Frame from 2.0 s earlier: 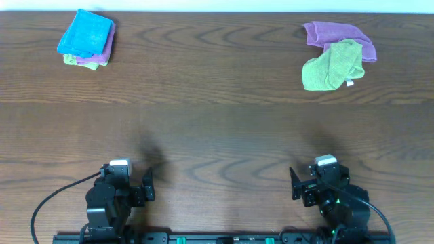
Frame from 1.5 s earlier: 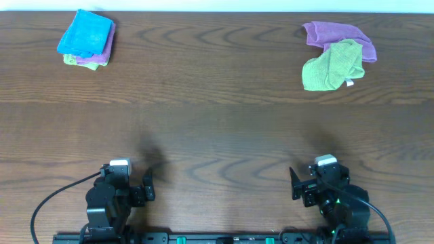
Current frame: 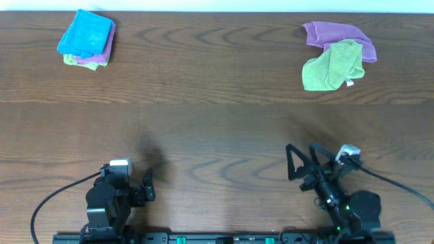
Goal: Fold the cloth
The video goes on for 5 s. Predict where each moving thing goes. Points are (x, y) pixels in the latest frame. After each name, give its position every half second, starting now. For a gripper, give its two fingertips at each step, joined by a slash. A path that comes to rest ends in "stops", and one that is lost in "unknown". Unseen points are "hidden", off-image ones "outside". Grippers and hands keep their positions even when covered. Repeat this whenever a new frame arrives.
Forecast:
green cloth with white tag: (333, 66) (333, 66) (333, 66) (333, 66) (331, 66) (327, 67) (281, 86) (221, 113) stops
robot's right gripper: (289, 145)/(309, 145) (289, 108)/(308, 118) (312, 78)/(343, 85) (321, 75)/(344, 81) (333, 76)/(340, 77) (325, 71)/(325, 71) (213, 62)/(213, 62) (254, 61)/(291, 55) (239, 114)/(259, 106) (230, 143)/(246, 133) (234, 142)/(239, 138)

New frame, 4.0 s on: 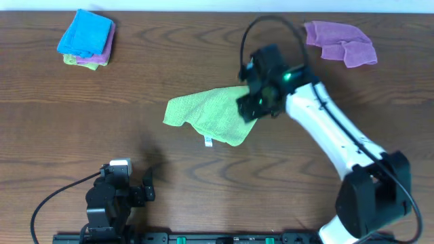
green cloth with white tag: (221, 113) (221, 113) (221, 113) (219, 110) (217, 104) (218, 89) (218, 89) (220, 93) (220, 102) (216, 108) (216, 108)
robot's left gripper: (118, 171)/(150, 170) (118, 171)/(150, 170) (118, 171)/(150, 170) (118, 171)/(150, 170) (118, 171)/(150, 170) (118, 171)/(150, 170) (117, 171)/(150, 170) (117, 171)/(149, 170) (117, 171)/(149, 170) (131, 171)/(154, 161) (145, 158)/(162, 149)
robot's right gripper: (239, 114)/(259, 106) (230, 143)/(246, 133) (234, 142)/(239, 138) (235, 135)/(235, 135) (222, 47)/(227, 44) (233, 73)/(246, 66) (272, 72)/(272, 72) (268, 93)/(268, 93) (255, 135)/(255, 135) (236, 137)/(266, 130) (230, 113)/(262, 99)

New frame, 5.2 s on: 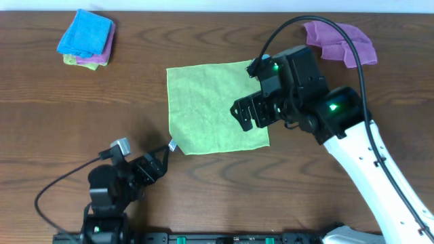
robot's left gripper: (150, 156)/(168, 147) (152, 137)/(175, 129) (162, 127)/(185, 122) (178, 132)/(199, 128) (187, 144)/(206, 136) (184, 152)/(203, 143) (174, 159)/(194, 150) (181, 157)/(189, 153) (184, 155)/(185, 155) stops
robot's right gripper: (232, 111)/(264, 97) (243, 104)/(276, 92) (247, 101)/(279, 89) (247, 101)/(279, 89) (247, 102)/(279, 89) (246, 100)/(279, 87) (246, 97)/(278, 84) (262, 86)/(290, 78) (265, 110)/(282, 110) (266, 144)/(279, 148) (262, 140)/(273, 144)

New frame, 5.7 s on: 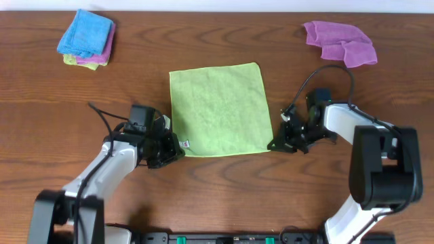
robot's left gripper: (183, 154)/(183, 154) (171, 155)/(171, 155) (172, 115)/(172, 115) (173, 108)/(174, 108) (173, 107)/(173, 107) (162, 121)/(185, 111) (177, 103)/(177, 103) (175, 105)/(176, 105) (177, 103)/(177, 103) (179, 108)/(179, 108) (179, 108)/(180, 108)
robot's right gripper: (269, 148)/(269, 148) (273, 140)/(273, 140) (263, 101)/(263, 101) (262, 103)/(262, 103) (265, 103)/(265, 103) (256, 99)/(279, 102) (265, 94)/(265, 94) (264, 106)/(264, 106) (263, 111)/(263, 111) (284, 100)/(307, 106) (272, 108)/(284, 116)

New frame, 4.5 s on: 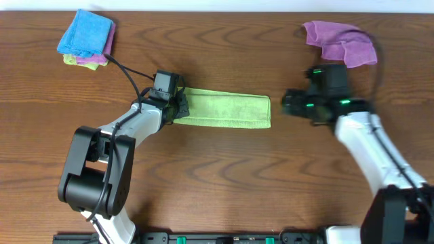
green cloth with white tag: (222, 109) (222, 109) (233, 110) (252, 111) (258, 112) (245, 113) stops
robot's left gripper: (179, 108)/(179, 108) (179, 108)/(180, 108) (179, 108)/(180, 108) (181, 105)/(181, 105) (169, 95)/(169, 95) (162, 95)/(162, 95) (161, 96)/(162, 96) (161, 95)/(162, 95) (154, 96)/(166, 94) (177, 108)/(204, 102) (197, 116)/(220, 109)
robot's right gripper: (284, 100)/(307, 106) (272, 108)/(284, 116) (253, 106)/(263, 113) (269, 108)/(269, 108) (286, 96)/(286, 96) (248, 112)/(248, 112) (236, 119)/(236, 119) (209, 128)/(230, 119) (254, 97)/(254, 97) (278, 92)/(278, 92) (265, 104)/(265, 104)

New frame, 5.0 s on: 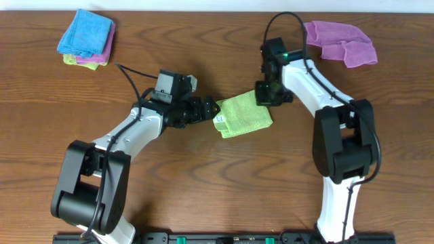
green cloth with white tag: (242, 114) (234, 119) (234, 119) (232, 120) (231, 120) (231, 119) (231, 120) (230, 120) (184, 88) (126, 48) (80, 16)
robot's left gripper: (197, 116)/(220, 109) (199, 122)/(222, 115) (207, 133)/(226, 125) (210, 131)/(225, 122) (208, 132)/(222, 122) (204, 134)/(218, 125) (207, 135)/(221, 128) (216, 134)/(218, 132) (204, 97)/(204, 96) (110, 19)/(110, 19) (81, 17)/(82, 16)
robot's right gripper: (265, 104)/(265, 104) (259, 108)/(259, 108) (260, 108)/(260, 108) (246, 112)/(246, 112) (255, 107)/(255, 107) (255, 108)/(255, 108) (250, 109)/(250, 109) (247, 109)/(247, 109) (268, 95)/(268, 95) (273, 90)/(273, 90) (273, 89)/(273, 89)

